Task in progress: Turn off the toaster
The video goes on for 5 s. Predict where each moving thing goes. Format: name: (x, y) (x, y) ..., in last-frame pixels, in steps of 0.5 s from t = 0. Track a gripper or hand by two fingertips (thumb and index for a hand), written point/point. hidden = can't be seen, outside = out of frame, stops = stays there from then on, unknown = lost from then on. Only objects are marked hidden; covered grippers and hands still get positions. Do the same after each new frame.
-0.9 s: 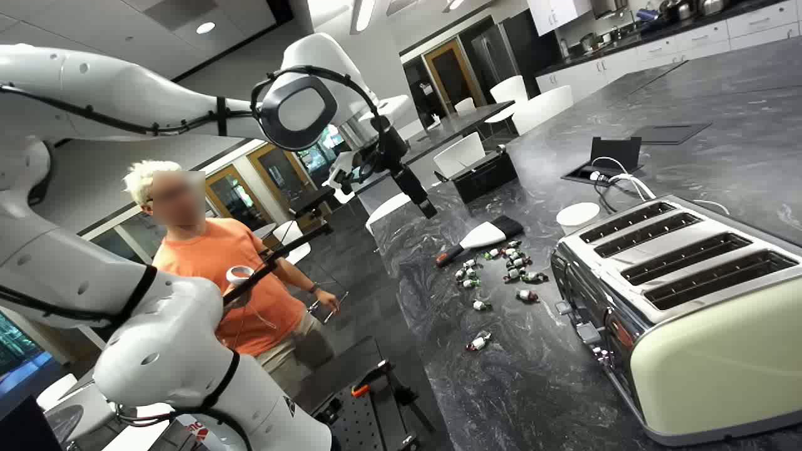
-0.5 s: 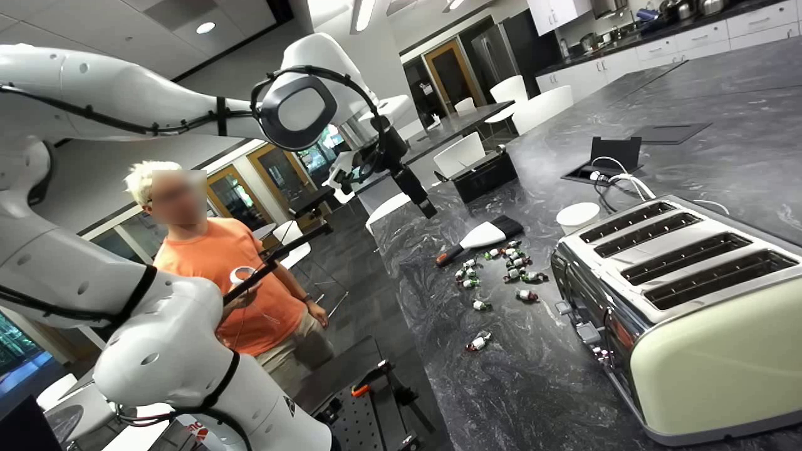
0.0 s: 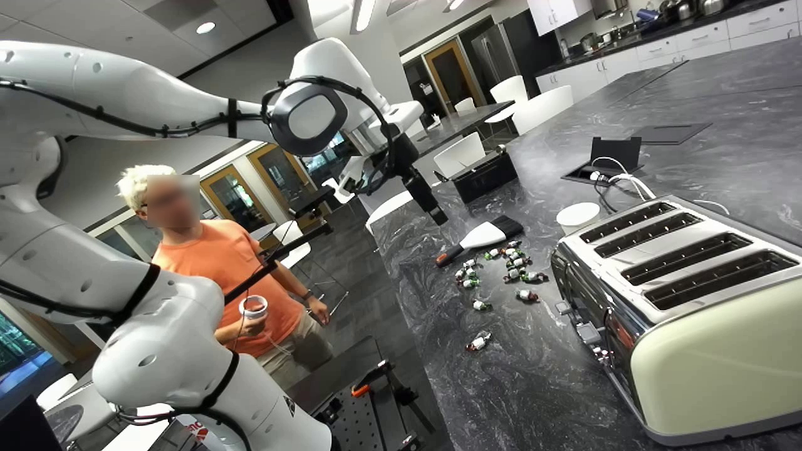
human hand on the left: (254, 314)/(264, 323) (242, 324)/(250, 333) (230, 334)/(236, 343) (241, 309)/(247, 319) (254, 306)/(262, 314) (258, 319)/(267, 326) (259, 324)/(268, 331) (260, 304)/(269, 311) (268, 298)/(277, 305) stops
human hand on the right: (321, 313)/(326, 321) (322, 314)/(327, 322) (323, 314)/(328, 323) (339, 283)/(347, 286) (365, 252)/(374, 252) (374, 242)/(384, 241) (375, 241)/(386, 238) (377, 242)/(388, 236) stops
gripper: (444, 220)/(434, 205) (489, 243)/(483, 231) (502, 288)/(502, 288) (486, 301)/(486, 301) (486, 300)/(486, 300) (486, 297)/(486, 296) (504, 300)/(504, 299) (522, 306)/(522, 305) (528, 306)/(528, 305) (550, 312)/(550, 311) (562, 316)/(562, 316)

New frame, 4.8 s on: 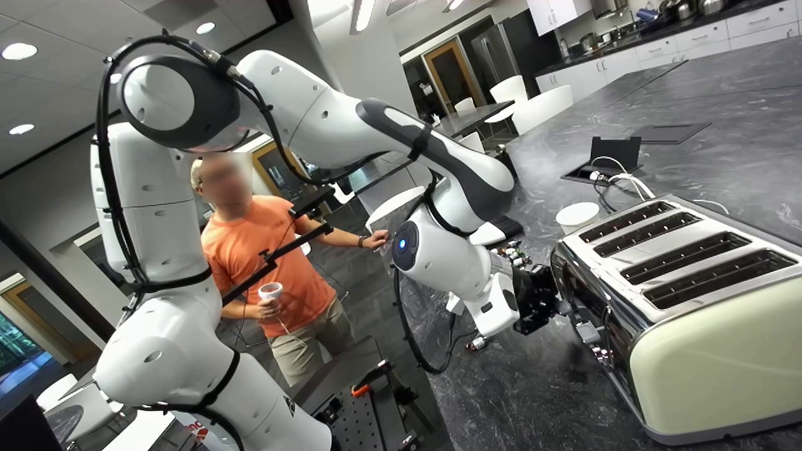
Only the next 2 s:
gray toaster lever: (564, 307) (564, 307) (558, 296) (551, 284) (551, 284)
human hand on the left: (271, 299)/(281, 307) (262, 291)/(271, 299) (234, 274)/(244, 282) (205, 258)/(217, 265) (202, 254)/(214, 261)
gripper: (560, 315)/(560, 315) (562, 315)/(562, 315) (563, 317)/(563, 317) (532, 330)/(533, 329) (515, 305)/(515, 305)

